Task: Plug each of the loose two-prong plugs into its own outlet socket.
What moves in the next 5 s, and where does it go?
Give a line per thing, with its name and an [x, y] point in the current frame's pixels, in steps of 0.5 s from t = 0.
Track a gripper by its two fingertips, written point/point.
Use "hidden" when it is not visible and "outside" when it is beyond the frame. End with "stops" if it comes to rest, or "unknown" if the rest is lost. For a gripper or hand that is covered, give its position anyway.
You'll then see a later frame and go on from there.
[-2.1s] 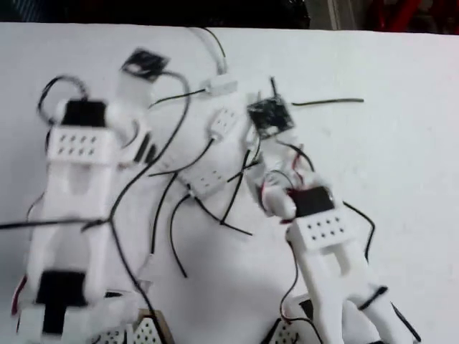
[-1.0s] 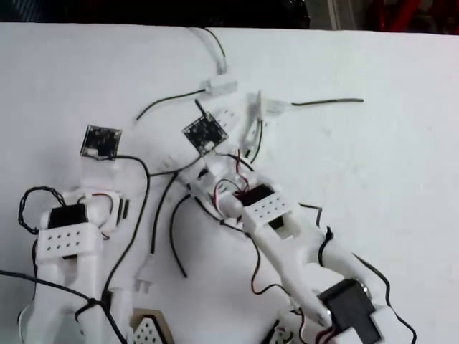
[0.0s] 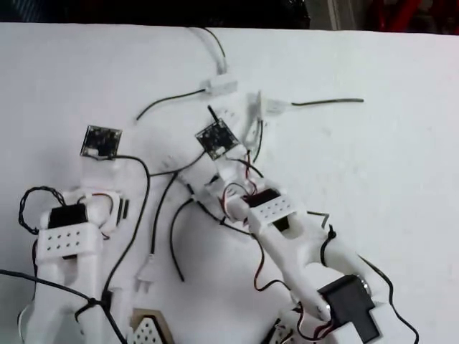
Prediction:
white socket with black cord: [211, 189] [204, 178] [247, 90] [283, 93] [305, 95] stops
white socket with black cord: [252, 135] [252, 135] [252, 135] [252, 135] [252, 135] hidden hidden [252, 139] [251, 133] [247, 140] [240, 158]
white plug with black cord: hidden hidden [264, 90] hidden hidden hidden [325, 97] stops
right gripper: [212, 183]/[221, 177] [207, 171]/[217, 166] [261, 95]/[264, 85] [294, 100]/[298, 90] [297, 110]/[304, 101] [256, 129]/[270, 122] [233, 141]/[252, 136] [237, 142]/[257, 138] [243, 134]/[258, 133] [241, 143]/[254, 142] [233, 165]/[247, 161]

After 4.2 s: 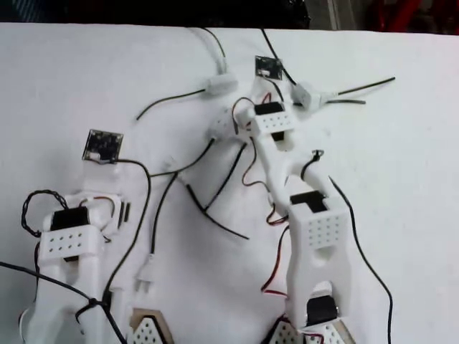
white socket with black cord: [251, 130] [244, 147] [237, 165] [232, 180] hidden hidden [235, 186] [235, 186] [235, 186] hidden hidden
white plug with black cord: [146, 276] [146, 276] [146, 276] [146, 276] [146, 276] [145, 275] [145, 275] [146, 276] [162, 259] [199, 215] [202, 207]
left gripper: [125, 211]/[117, 210] [125, 211]/[116, 210] [124, 211]/[114, 209] [123, 210]/[106, 210] [109, 206]/[79, 215] [98, 204]/[69, 216] stops
right gripper: [245, 130]/[259, 131] [238, 152]/[251, 150] [230, 173]/[244, 168] [225, 191]/[240, 183] [197, 201]/[211, 192] [161, 216]/[176, 209] [147, 228]/[161, 222] [150, 230]/[160, 226] [163, 216]/[171, 213] [187, 185]/[195, 182] [189, 190]/[199, 185]

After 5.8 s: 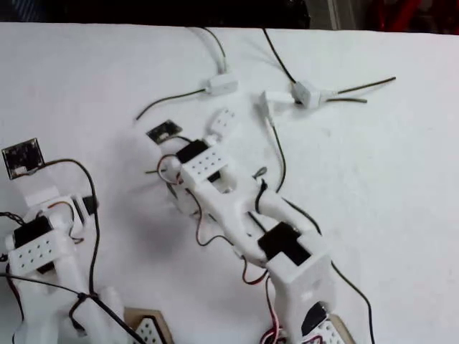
white plug with black cord: [194, 209] [192, 211] [188, 215] [186, 218] [188, 231] [192, 235] [192, 235] [192, 237] [191, 239] [191, 240] [189, 243]
right gripper: [184, 211]/[198, 203] [182, 213]/[198, 204] [178, 219]/[194, 211] [176, 224]/[191, 216] [176, 239]/[190, 233] [176, 236]/[190, 230] [174, 231]/[188, 226] [186, 244]/[199, 234] [184, 245]/[198, 235] [183, 245]/[197, 234] [182, 251]/[196, 240]

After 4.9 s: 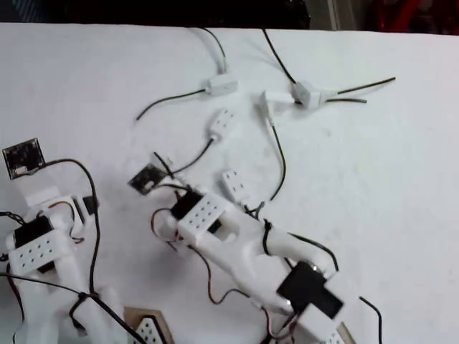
white plug with black cord: [189, 244] [191, 242] [190, 243] [185, 249] [187, 252] [187, 253] hidden hidden hidden [196, 191] [196, 190]
white socket with black cord: [223, 124] [223, 124] [223, 124] [223, 124] [223, 124] [223, 124] [220, 122] [216, 120] stops
left gripper: [97, 204]/[67, 216] [97, 204]/[67, 216] [97, 204]/[67, 216] [97, 204]/[67, 216] [97, 204]/[67, 216] [97, 204]/[67, 216] [98, 203]/[68, 215] [99, 202]/[69, 214] [105, 200]/[74, 210] [128, 156]/[85, 159] [179, 149]/[131, 146]
right gripper: [181, 252]/[195, 241] [186, 246]/[199, 236] [183, 247]/[197, 237] [178, 254]/[192, 244] [181, 256]/[194, 246] [180, 257]/[193, 247] [179, 244]/[191, 234] [177, 227]/[188, 218] [177, 206]/[189, 199] [185, 190]/[200, 183] [187, 187]/[203, 180]

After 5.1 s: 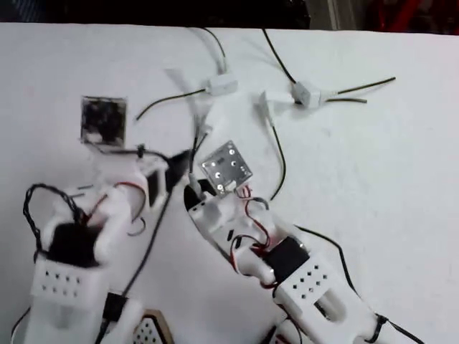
white plug with black cord: [196, 190] [196, 191] [193, 199] [201, 197] [266, 146] [327, 120] [327, 120] [327, 120] [327, 120] [320, 123] [285, 138]
left gripper: [191, 150]/[142, 145] [184, 157]/[134, 147] [186, 170]/[140, 158] [188, 180]/[143, 166] [201, 180]/[150, 168] [242, 183]/[202, 176] [252, 189]/[219, 184] [242, 193]/[215, 182] [231, 197]/[211, 180] [216, 198]/[200, 177] [178, 187]/[165, 173]
right gripper: [187, 187]/[203, 180] [186, 188]/[202, 181] [181, 197]/[198, 188] [187, 191]/[203, 183] [253, 131]/[267, 131] [320, 106]/[331, 110] [320, 106]/[331, 110] [320, 106]/[331, 110] [320, 106]/[331, 110] [312, 109]/[323, 113] [274, 126]/[286, 127]

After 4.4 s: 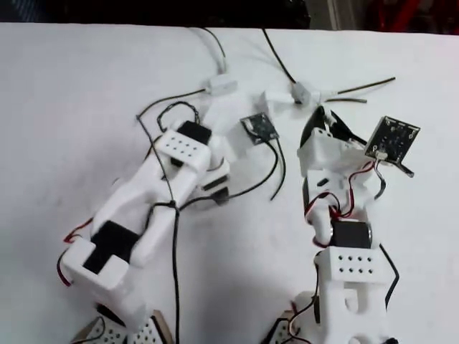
white socket with black cord: hidden hidden [208, 195] [208, 195] [208, 195] [208, 195] [208, 195] [210, 196] [248, 165] [287, 134] [325, 102]
white plug with black cord: [327, 120] [292, 135] [257, 149] hidden hidden hidden hidden hidden hidden hidden [340, 113]
left gripper: [223, 200]/[207, 178] [186, 190]/[172, 173] [148, 179]/[136, 169] [122, 203]/[111, 200] [121, 204]/[110, 203] stops
right gripper: [320, 106]/[331, 110] [282, 123]/[294, 124] [244, 139]/[257, 138] [214, 174]/[225, 169] [209, 186]/[220, 181] [209, 188]/[220, 183] [209, 191]/[220, 186] [209, 193]/[219, 187] [249, 167]/[259, 160] [290, 141]/[299, 133] [331, 115]/[339, 105]

